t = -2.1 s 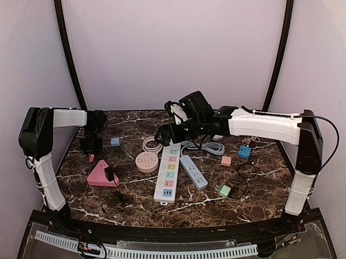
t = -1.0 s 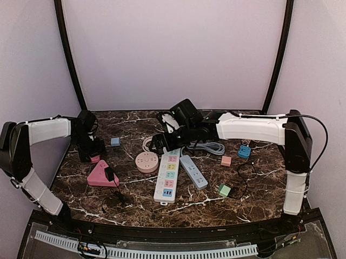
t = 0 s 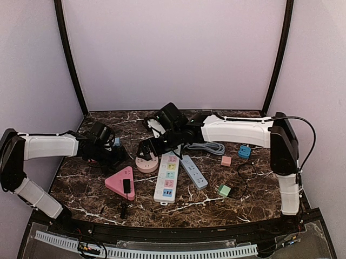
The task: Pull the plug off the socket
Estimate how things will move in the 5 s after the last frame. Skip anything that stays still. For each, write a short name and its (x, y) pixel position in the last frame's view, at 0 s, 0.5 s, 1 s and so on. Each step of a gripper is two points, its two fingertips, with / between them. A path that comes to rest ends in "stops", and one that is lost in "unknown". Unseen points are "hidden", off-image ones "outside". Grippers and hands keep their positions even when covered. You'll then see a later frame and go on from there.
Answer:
pink triangular socket: (122, 183) (122, 183) (122, 183) (122, 183) (123, 184) (127, 179) stops
black plug with cord: (127, 186) (127, 186) (128, 186) (129, 186) (135, 181) (138, 175) (138, 174) (138, 174) (138, 174) (139, 173) (145, 157)
robot's left gripper: (117, 171)/(131, 160) (103, 171)/(118, 160) (102, 172)/(118, 161) (106, 172)/(121, 161) (113, 169)/(123, 161) (123, 165)/(123, 165) (128, 171)/(128, 171) stops
robot's right gripper: (137, 156)/(155, 150) (122, 180)/(139, 170) (123, 186)/(133, 179) (125, 188)/(134, 182) (130, 182)/(134, 179) (135, 176)/(139, 173) (134, 175)/(141, 171) (133, 175)/(137, 172) (134, 174)/(138, 171) (135, 172)/(139, 170) (129, 159)/(133, 157)

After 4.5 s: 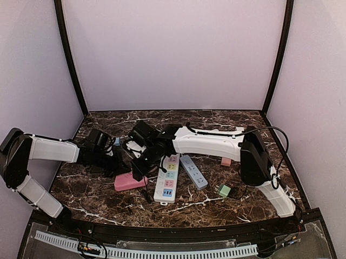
black plug with cord: (139, 173) (145, 155) (152, 138) (167, 128) (182, 117) (196, 111) (200, 119) (198, 122) stops
robot's left gripper: (129, 171)/(129, 171) (129, 171)/(129, 171) (125, 168)/(125, 168) (125, 155)/(125, 155) (124, 153)/(124, 153) (122, 150)/(123, 150) (123, 152)/(123, 152) (124, 151)/(124, 151) (124, 149)/(125, 148) (115, 136)/(127, 129) (99, 123)/(118, 116)
robot's right gripper: (135, 172)/(139, 170) (129, 159)/(133, 157) (150, 136)/(154, 135) (197, 102)/(201, 103) (193, 99)/(197, 99) (197, 107)/(199, 109) (201, 116)/(203, 118) (202, 117)/(207, 121) (206, 108)/(218, 116) (228, 105)/(244, 110) (256, 114)/(275, 117)

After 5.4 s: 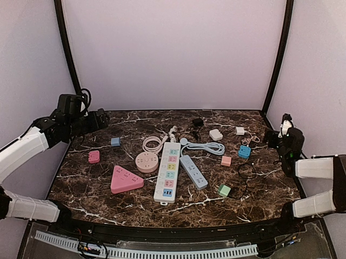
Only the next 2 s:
robot's left gripper: (90, 124)/(109, 117) (81, 134)/(99, 130) (78, 136)/(96, 134) (79, 135)/(97, 134) (79, 133)/(97, 131)
robot's right gripper: (265, 128)/(284, 131) (255, 130)/(272, 130) (253, 128)/(270, 126) stops

